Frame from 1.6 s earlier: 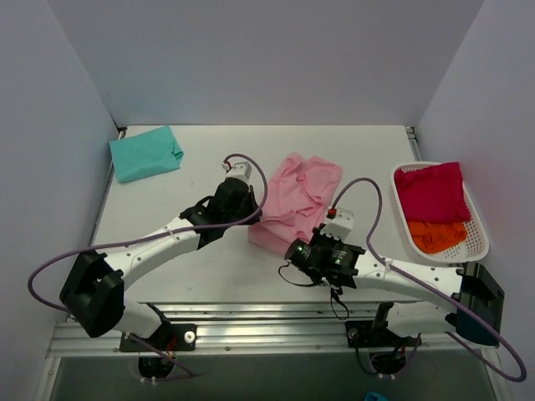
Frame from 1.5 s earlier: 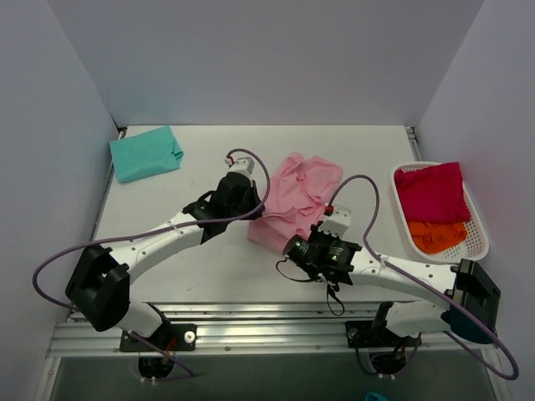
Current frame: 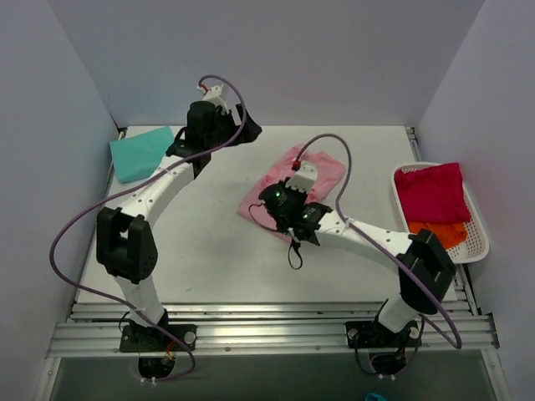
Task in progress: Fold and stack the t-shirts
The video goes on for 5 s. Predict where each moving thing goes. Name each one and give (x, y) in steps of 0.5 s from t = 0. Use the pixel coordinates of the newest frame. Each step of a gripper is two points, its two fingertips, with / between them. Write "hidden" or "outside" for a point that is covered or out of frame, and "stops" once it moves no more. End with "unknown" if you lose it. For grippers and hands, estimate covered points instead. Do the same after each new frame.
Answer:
pink t-shirt: (292, 193) (293, 192) (293, 191) (293, 191) (293, 191) (293, 191) (293, 190) (294, 190) (294, 187) (290, 189) (279, 205)
left gripper: (262, 130)/(240, 104) (259, 148)/(239, 122) (256, 166)/(239, 140) (253, 169)/(236, 144) (249, 173)/(232, 147) (249, 181)/(231, 156) (251, 195)/(233, 169) (253, 200)/(234, 175) (254, 196)/(238, 175) (244, 207)/(246, 203) (241, 201)/(243, 198)
right gripper: (267, 199)/(272, 195) (263, 200)/(268, 196) (259, 201)/(263, 198) (274, 186)/(278, 183) (289, 170)/(293, 167) (293, 189)/(301, 179) (285, 224)/(298, 202) (276, 233)/(290, 214) (279, 226)/(292, 214) (284, 228)/(288, 225) (288, 237)/(291, 234)

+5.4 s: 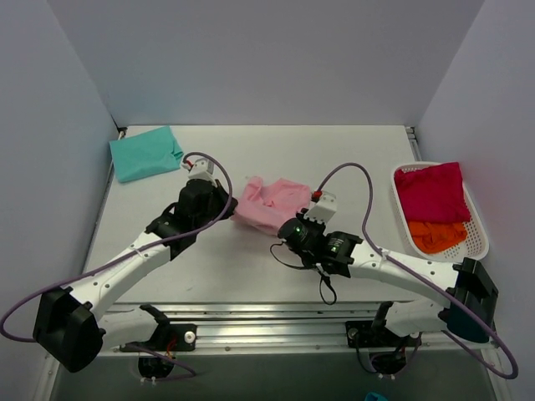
pink t-shirt: (273, 206) (270, 205) (282, 197) (285, 196) (285, 196) (285, 195) (287, 194) (262, 170) (225, 157) (180, 161) (155, 165)
left gripper: (235, 206)/(237, 202) (237, 196)/(240, 192) (246, 143)/(233, 121) (249, 157)/(232, 130) (253, 184)/(234, 157) (262, 184)/(243, 160) (262, 189)/(257, 181) (240, 161)/(240, 158) (204, 146)/(205, 144) (156, 147)/(146, 131) (141, 137)/(119, 108)
right gripper: (283, 231)/(287, 227) (287, 211)/(290, 207) (298, 170)/(304, 167) (307, 167)/(320, 153) (315, 173)/(335, 147) (323, 173)/(345, 146) (325, 177)/(346, 152) (325, 178)/(347, 153) (324, 177)/(347, 153) (307, 185)/(327, 159) (284, 193)/(299, 165)

